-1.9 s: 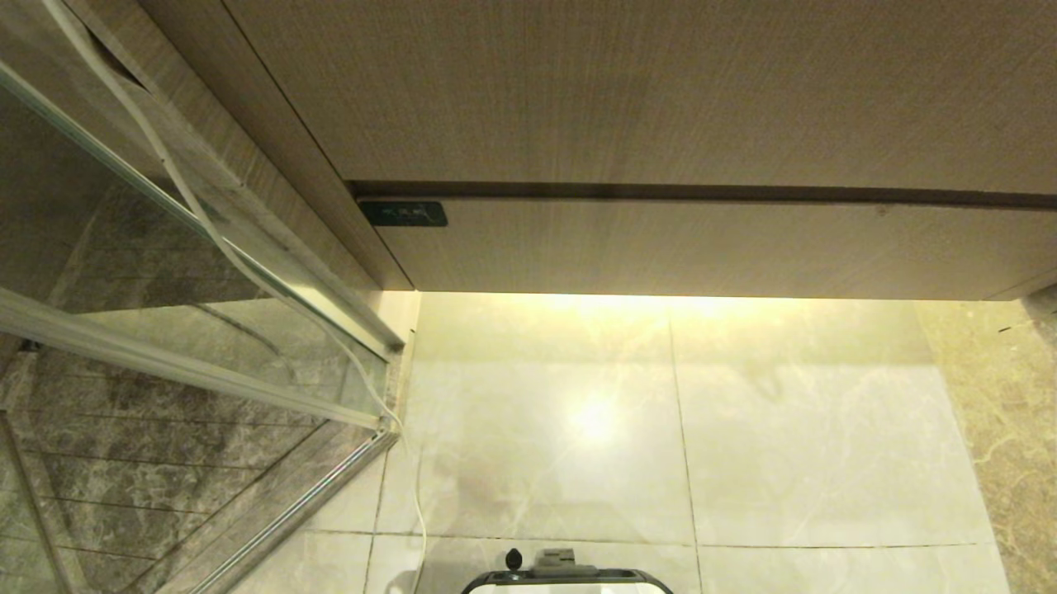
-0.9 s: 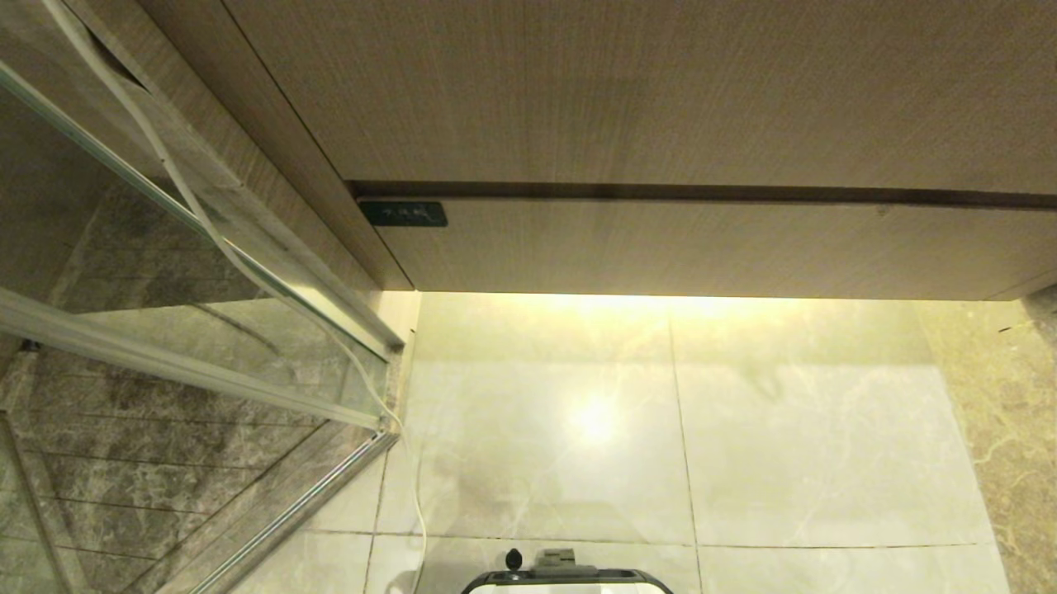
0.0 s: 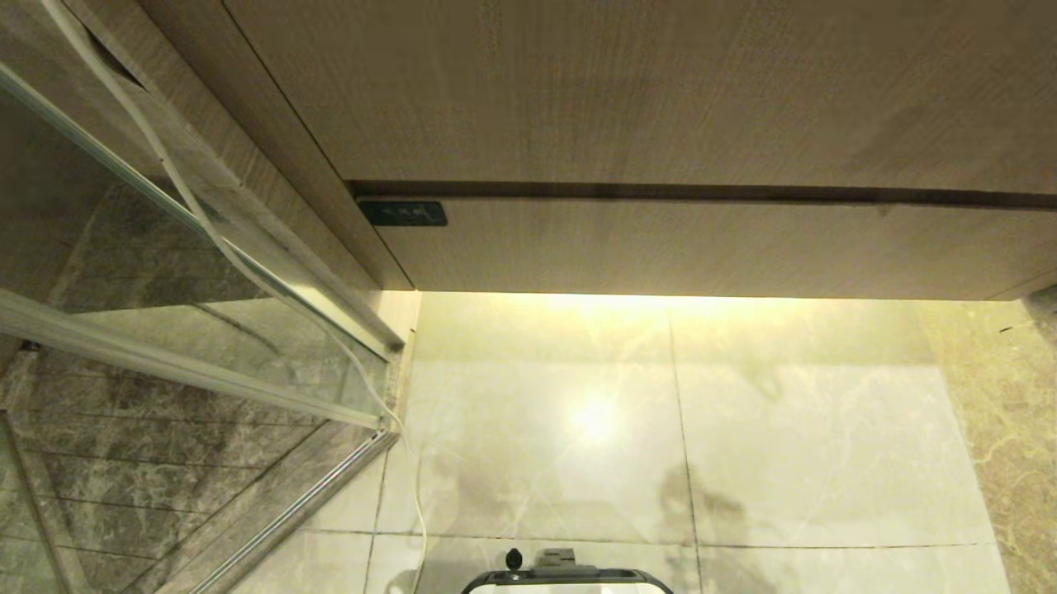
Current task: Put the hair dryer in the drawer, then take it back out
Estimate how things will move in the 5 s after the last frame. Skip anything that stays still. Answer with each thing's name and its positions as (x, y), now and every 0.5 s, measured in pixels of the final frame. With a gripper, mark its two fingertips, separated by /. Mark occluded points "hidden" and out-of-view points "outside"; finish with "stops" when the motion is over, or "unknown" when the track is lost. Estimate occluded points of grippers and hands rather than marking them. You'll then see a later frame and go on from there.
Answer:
wooden drawer: (710, 201) (710, 201) (710, 201) (710, 201) (710, 201) (710, 201) (710, 201) (710, 201) (713, 223) (719, 276) (718, 264)
robot's right gripper: outside (980, 280)/(1020, 218) (900, 276)/(917, 174) (868, 303)/(873, 207) (838, 292)/(850, 203) (823, 281)/(844, 194) (816, 278)/(841, 192) (803, 289)/(825, 208) (821, 336)/(837, 255) (848, 378)/(860, 294) (963, 439)/(977, 329)

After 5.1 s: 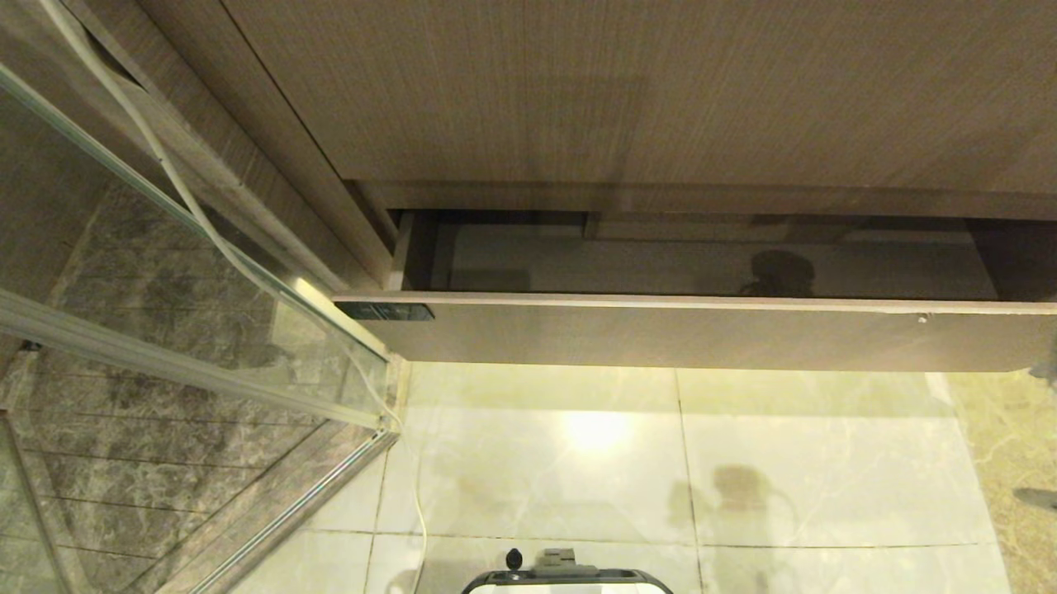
wooden drawer: (717, 256) (717, 253) (717, 263) (719, 279) (721, 296) (723, 315) (727, 336) (730, 355) stops
robot's right gripper: (1014, 482)/(1032, 360) outside outside outside outside outside outside outside stops

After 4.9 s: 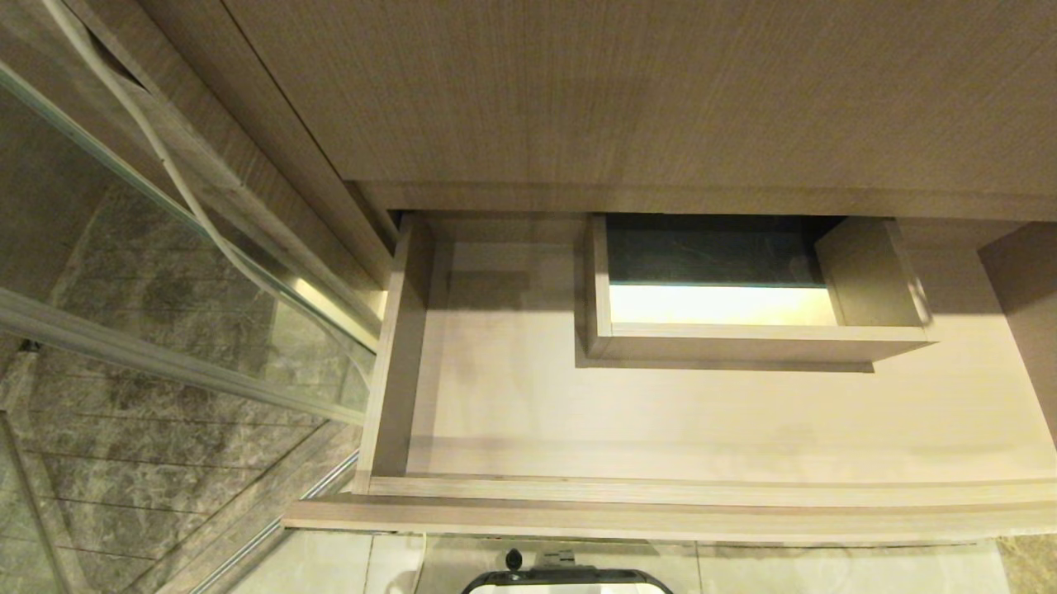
wooden drawer: (732, 363) (733, 364) (755, 383) (811, 421) (797, 418) (729, 399) (668, 381) (670, 385) (661, 390) (652, 394) (647, 399)
white hair dryer: hidden hidden hidden hidden hidden hidden (857, 0) (862, 5) (834, 41) (798, 97) (778, 129)

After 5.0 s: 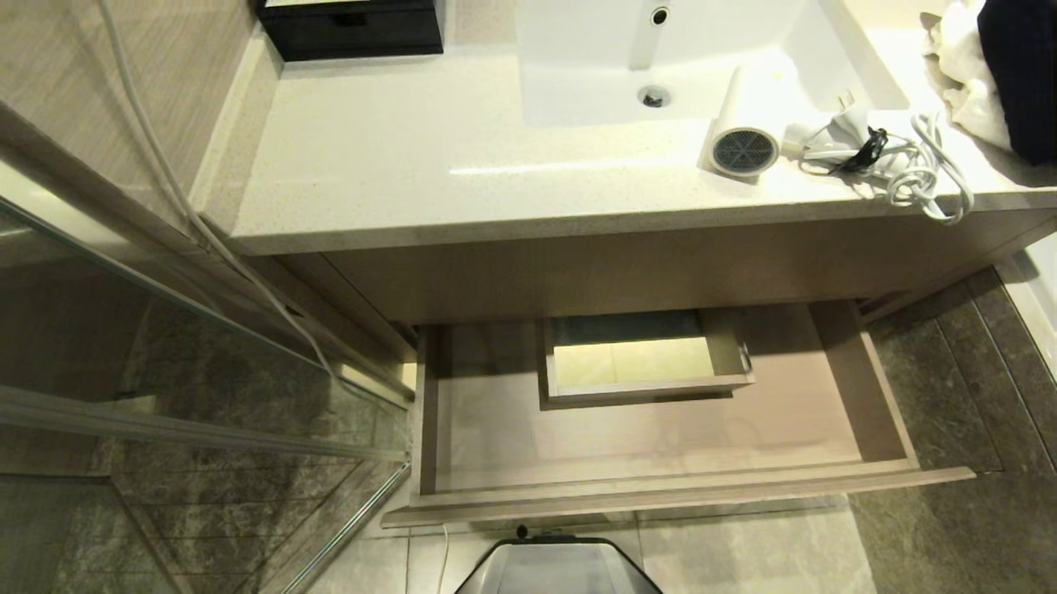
wooden drawer: (647, 399) (648, 402) (651, 419) (655, 438) (658, 458) (660, 474) stops
white hair dryer: (778, 129) (775, 133) (788, 155) (797, 184) (812, 212) (825, 238) stops
robot's right gripper: outside outside outside outside outside outside outside outside outside (972, 270)/(1038, 239) (897, 274)/(947, 217)

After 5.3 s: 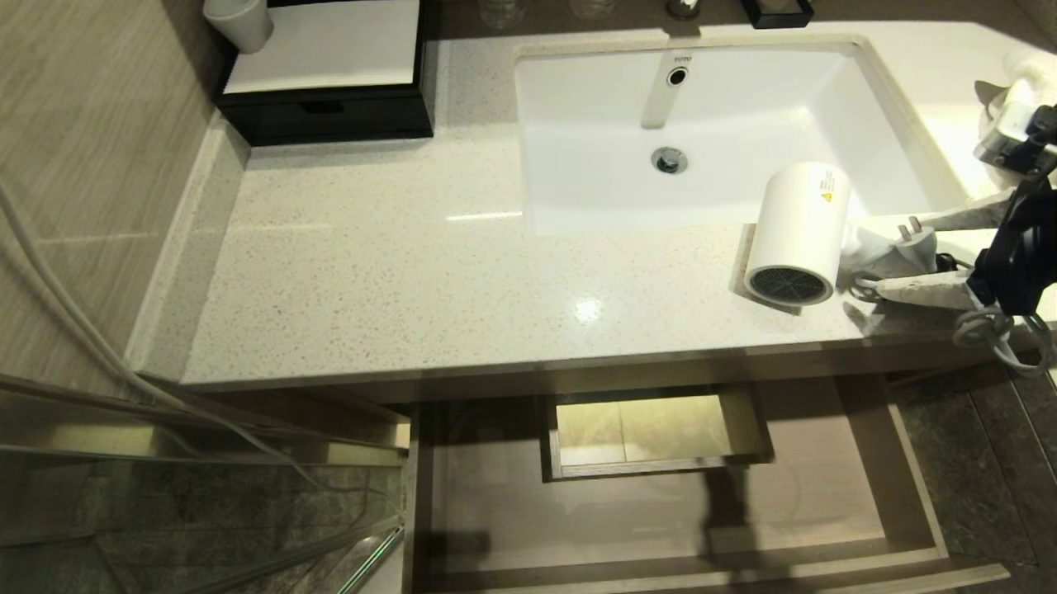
wooden drawer: (661, 477) (661, 477) (661, 477) (661, 477) (661, 477) (661, 476) (659, 464) (656, 446) (649, 407) (643, 373) (644, 357)
white hair dryer: (827, 243) (827, 243) (827, 243) (835, 234) (847, 222) (883, 193) (900, 185) (918, 178) (943, 175) (960, 174) (961, 189)
robot's right gripper: (875, 281)/(918, 216) (851, 291)/(887, 224) (840, 287)/(876, 221) (843, 271)/(867, 229) (864, 264)/(882, 235) (893, 235)/(916, 210) (912, 228)/(937, 202) (928, 228)/(954, 200) (960, 230)/(991, 202) (976, 230)/(1008, 203) (975, 247)/(1009, 221)

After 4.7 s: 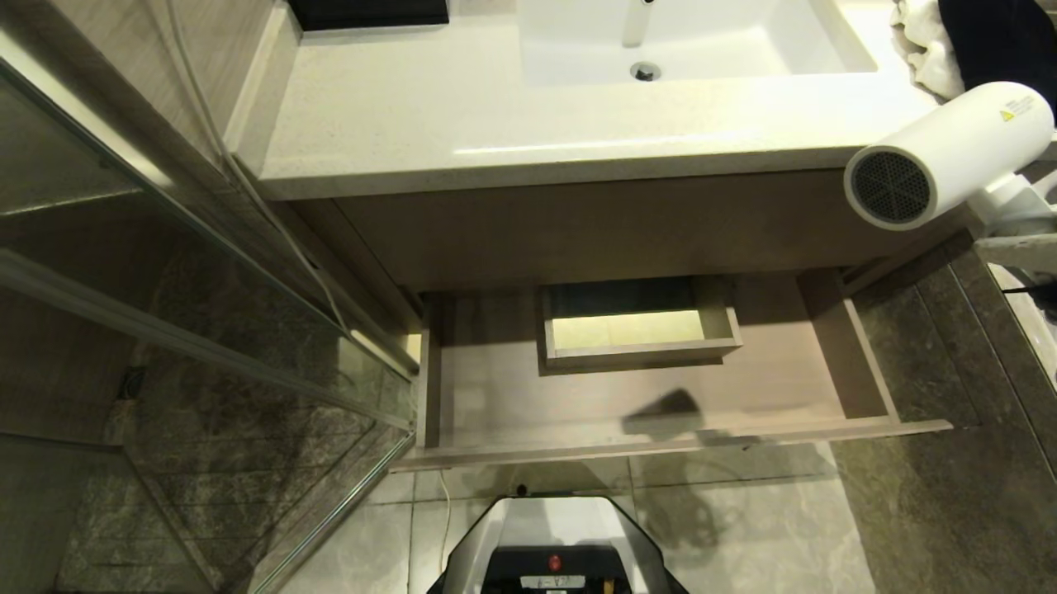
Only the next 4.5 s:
wooden drawer: (641, 360) (647, 355) (651, 348) (660, 339) (671, 336) (683, 344) (696, 352) (710, 360) stops
white hair dryer: (963, 175) (960, 201) (961, 200) (960, 204) (964, 212) (973, 223) (988, 238) (1008, 260) (1009, 298) (967, 313)
robot's right gripper: (979, 233)/(1012, 206) (973, 259)/(1006, 233) (975, 268)/(1008, 242) (969, 263)/(1003, 237) (968, 274)/(1002, 248) (978, 291)/(1013, 265) (998, 292)/(1035, 269) (1048, 317)/outside (1033, 347)/outside (966, 345)/(1004, 339)

